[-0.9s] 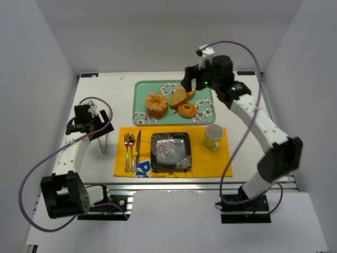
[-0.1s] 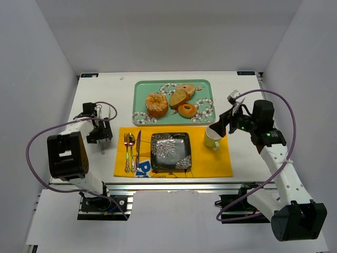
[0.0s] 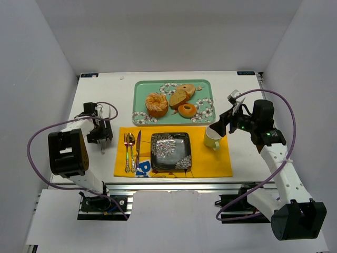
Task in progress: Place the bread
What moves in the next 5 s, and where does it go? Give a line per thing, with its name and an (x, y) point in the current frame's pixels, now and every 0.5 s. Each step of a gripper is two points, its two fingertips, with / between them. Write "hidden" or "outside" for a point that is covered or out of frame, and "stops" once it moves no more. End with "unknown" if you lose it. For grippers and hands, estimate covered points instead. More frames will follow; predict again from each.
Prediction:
metal tongs: (104, 129) (103, 126) (133, 104) (166, 96) (175, 96) (177, 98) (176, 99) (175, 101) (175, 104) (175, 106) (171, 101)
seeded bread slice: (179, 99) (179, 99) (179, 99) (179, 99) (179, 99) (179, 99) (179, 98) (179, 98) (179, 98) (179, 98) (179, 87)
robot's left gripper: (97, 142)/(110, 139) (102, 133)/(104, 132) (129, 108)/(132, 108) (164, 103)/(169, 103) (172, 100)/(178, 100) (172, 103)/(179, 105) (172, 103)/(178, 105) (171, 103)/(178, 105) (171, 108)/(178, 111) (172, 111)/(174, 112) (171, 103)/(174, 104)
robot's right gripper: (210, 125)/(219, 116) (211, 124)/(221, 116) (214, 123)/(224, 114) (216, 121)/(227, 112) (219, 120)/(231, 112) (219, 120)/(230, 112) (219, 121)/(230, 114) stops

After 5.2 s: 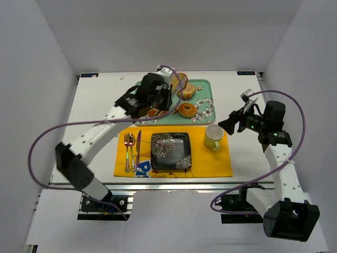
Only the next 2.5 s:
metal tongs: (169, 99) (160, 138) (163, 156) (161, 153) (130, 137) (105, 133)
seeded bread slice: (179, 83) (178, 125) (181, 149) (176, 151) stops
robot's left gripper: (169, 102)/(171, 102) (158, 142)/(160, 144) (162, 163)/(164, 165) (156, 156)/(163, 161) (118, 129)/(125, 129) (94, 135)/(103, 132)

